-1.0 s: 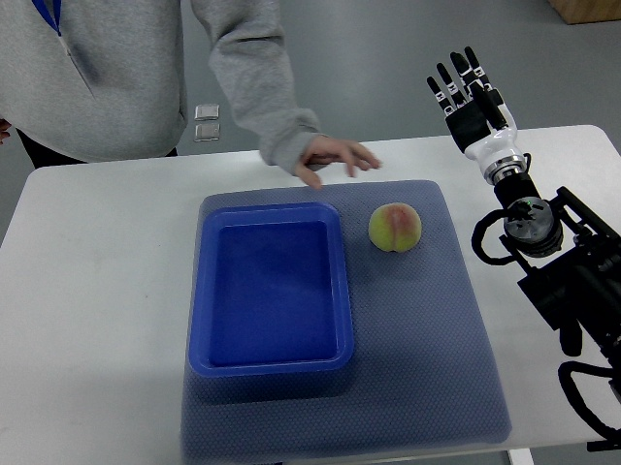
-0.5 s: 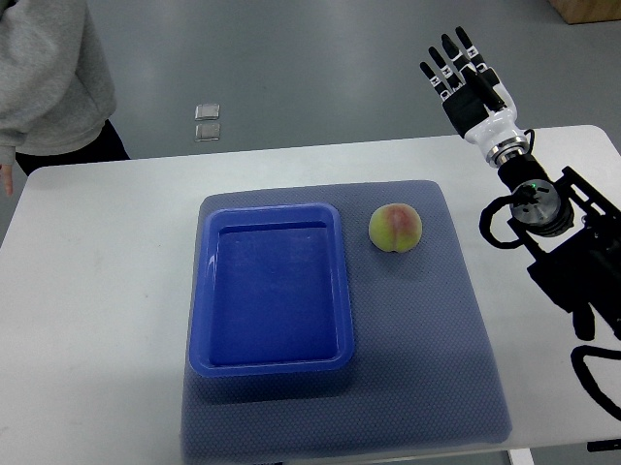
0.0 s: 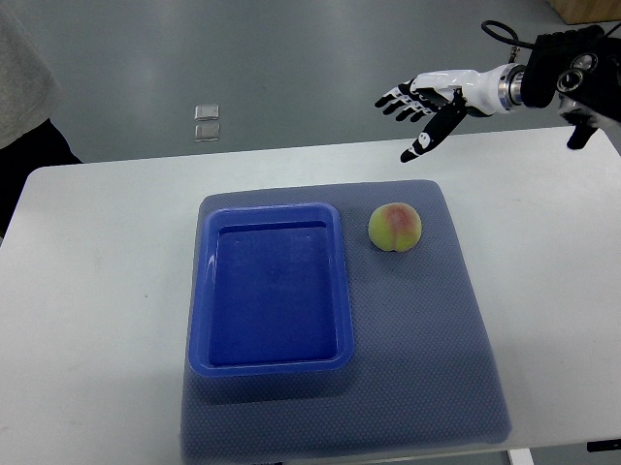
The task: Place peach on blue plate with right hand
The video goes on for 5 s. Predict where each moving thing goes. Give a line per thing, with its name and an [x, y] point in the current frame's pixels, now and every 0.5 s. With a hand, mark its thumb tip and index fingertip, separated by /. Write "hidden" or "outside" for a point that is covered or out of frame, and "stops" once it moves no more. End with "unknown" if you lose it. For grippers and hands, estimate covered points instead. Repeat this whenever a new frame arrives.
yellow-red peach: [395, 228] [395, 228] [395, 228] [395, 228] [398, 186] [389, 128] [308, 143] [265, 229] [285, 256] [285, 267] [286, 266]
black and white robot hand: [404, 159]/[377, 105] [415, 184]/[377, 139] [403, 227]/[367, 182] [402, 243]/[372, 204] [404, 210]/[378, 167] [397, 158]/[363, 110] [320, 174]/[281, 122] [274, 254]/[243, 211] [289, 272]/[257, 227] [280, 228]/[246, 172] [278, 94]/[265, 24]

